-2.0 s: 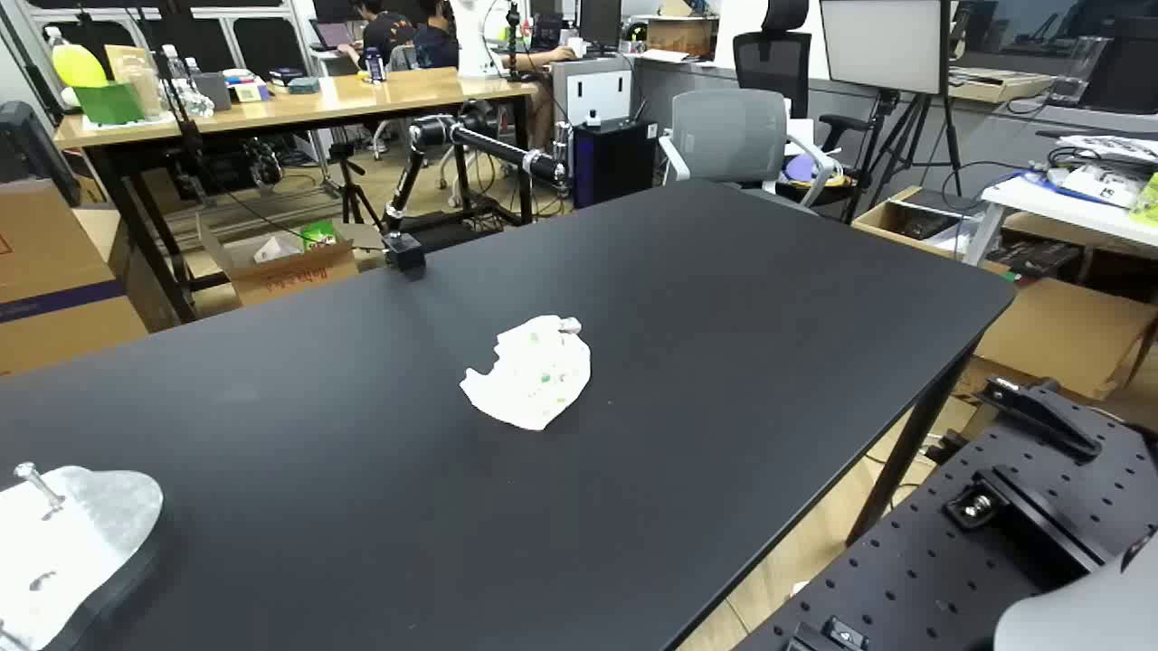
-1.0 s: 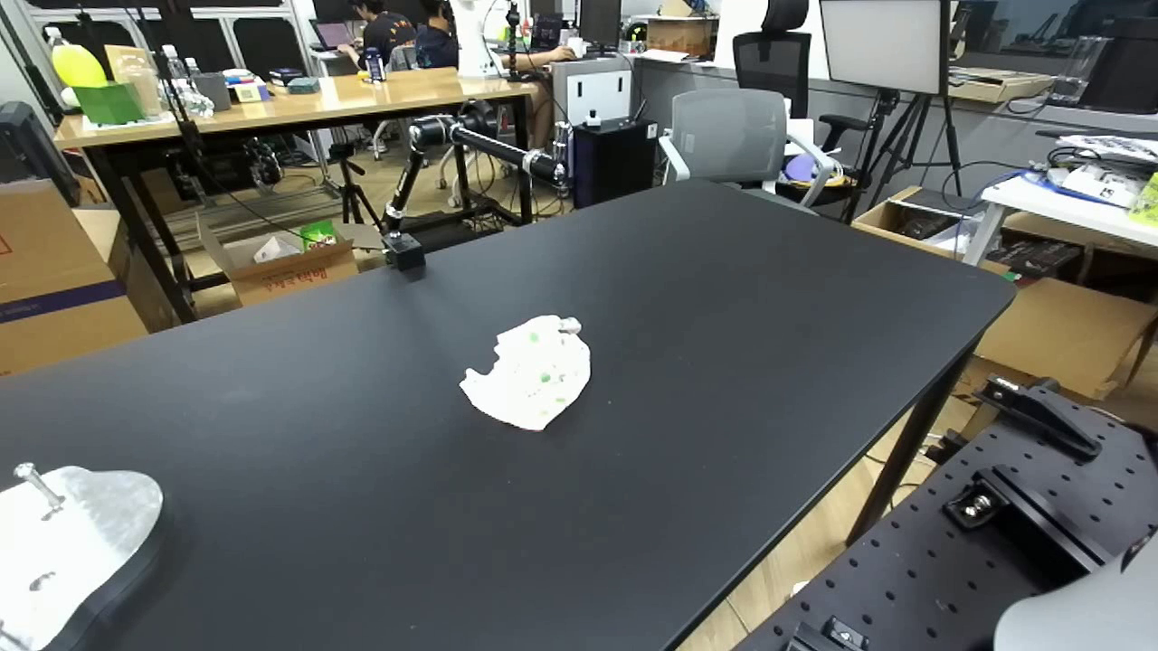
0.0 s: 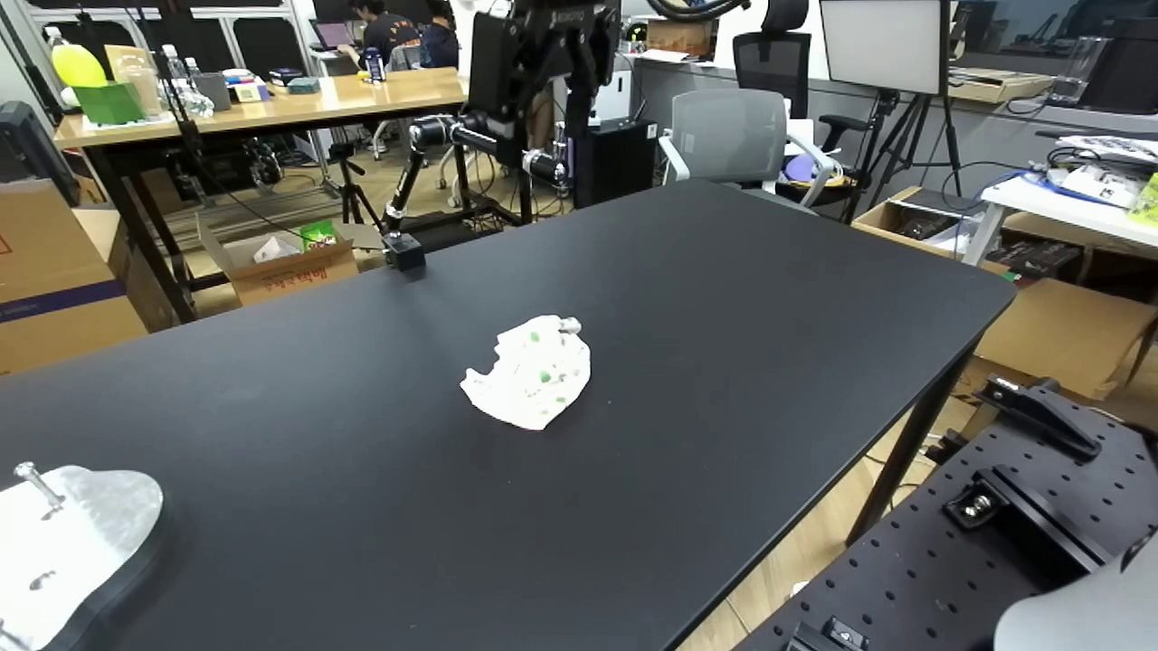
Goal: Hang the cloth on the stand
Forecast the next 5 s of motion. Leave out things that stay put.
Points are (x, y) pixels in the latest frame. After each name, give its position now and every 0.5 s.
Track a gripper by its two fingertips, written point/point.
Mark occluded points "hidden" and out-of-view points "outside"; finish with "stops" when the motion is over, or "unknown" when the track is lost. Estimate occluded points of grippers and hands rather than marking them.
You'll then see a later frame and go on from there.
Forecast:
white cloth with green leaf print: (532, 373) (532, 373) (532, 373) (532, 373) (532, 373) (532, 373) (532, 374) (533, 375) (526, 342) (514, 290) (503, 238)
gripper: (571, 138)/(513, 163) (581, 203)/(523, 238) (586, 203)/(534, 243) (598, 251)/(552, 300) (569, 289)/(527, 342) (539, 331)/(491, 377) (532, 349)/(505, 371) (532, 342)/(531, 343) (546, 328)/(546, 328) (516, 271)/(516, 271) (486, 149)/(485, 149)

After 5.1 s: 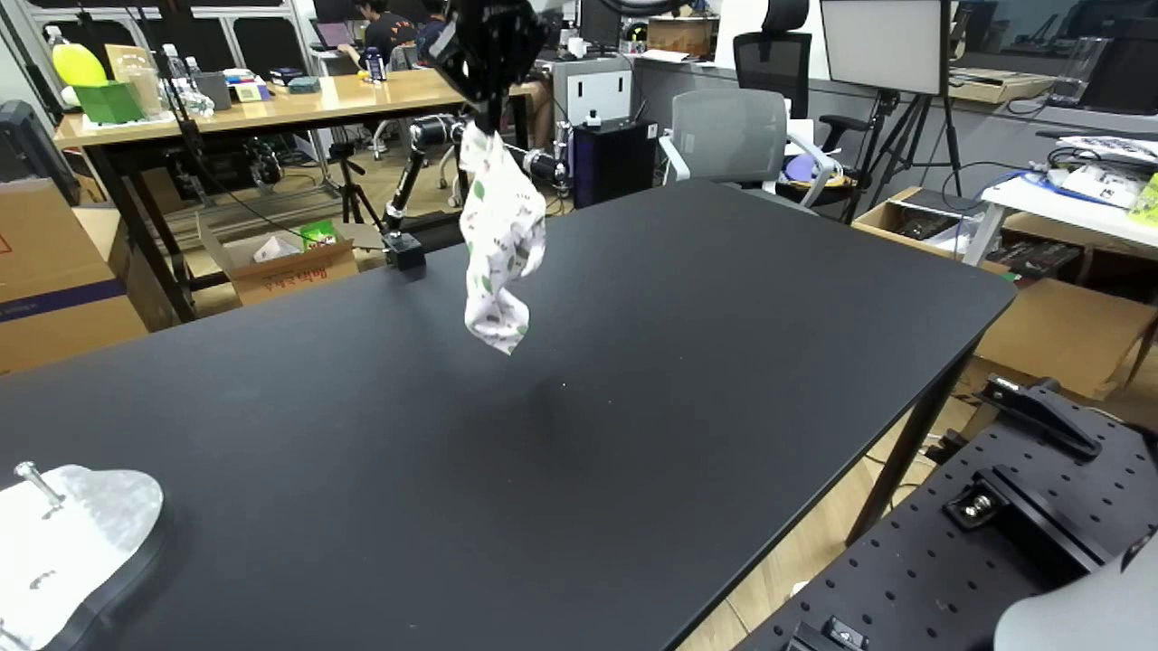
white cloth with green leaf print: (501, 231) (517, 137) (532, 98) (533, 117) (534, 136) (537, 155) (563, 175) (585, 189) (568, 174) (550, 160) (552, 174)
gripper: (486, 127)/(486, 127) outside outside outside (548, 59)/(547, 59) (551, 73)/(550, 73) (592, 65)/(591, 65) (590, 78)/(589, 78) (555, 16)/(554, 17) outside (532, 26)/(531, 27)

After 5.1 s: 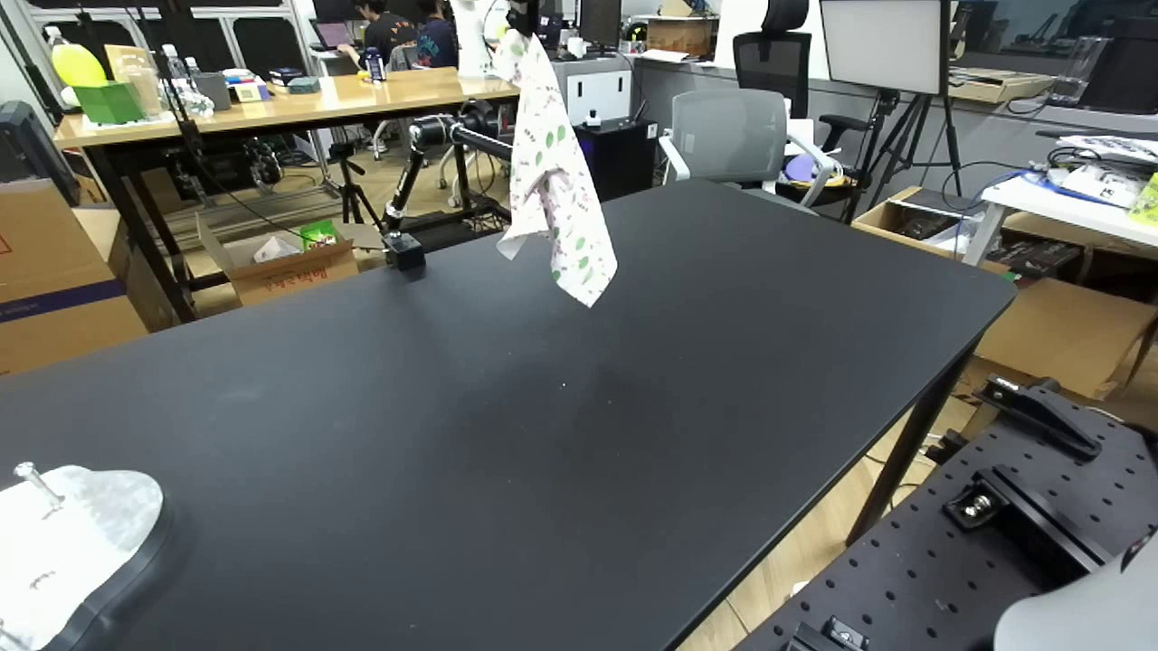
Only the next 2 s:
gripper: (526, 30)/(525, 30) (498, 22)/(498, 23) (509, 47)/(502, 50) (521, 26)/(487, 42) outside/(478, 11)

